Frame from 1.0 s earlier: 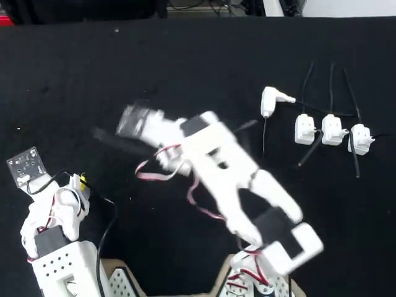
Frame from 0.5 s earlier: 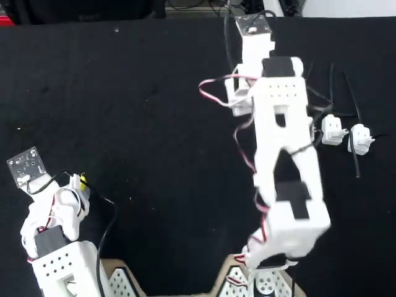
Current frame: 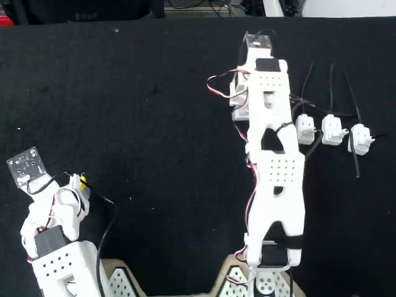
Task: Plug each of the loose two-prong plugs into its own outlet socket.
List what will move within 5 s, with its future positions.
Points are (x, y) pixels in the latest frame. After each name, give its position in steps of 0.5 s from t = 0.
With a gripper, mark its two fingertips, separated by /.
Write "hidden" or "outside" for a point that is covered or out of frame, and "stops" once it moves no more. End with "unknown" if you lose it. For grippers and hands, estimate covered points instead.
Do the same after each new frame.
left gripper: (84, 184)/(77, 185) (84, 184)/(77, 185) (84, 183)/(77, 184) (81, 180)/(69, 185) (109, 182)/(96, 182) (117, 185)/(102, 190) (122, 191)/(109, 200) (123, 193)/(110, 202) (116, 191)/(103, 200) stops
right gripper: (236, 105)/(254, 104) (238, 100)/(259, 101) (248, 64)/(270, 69) (270, 108)/(297, 113) (256, 159)/(272, 166) (242, 184)/(255, 188) (237, 198)/(249, 201) (236, 203)/(248, 204) stops

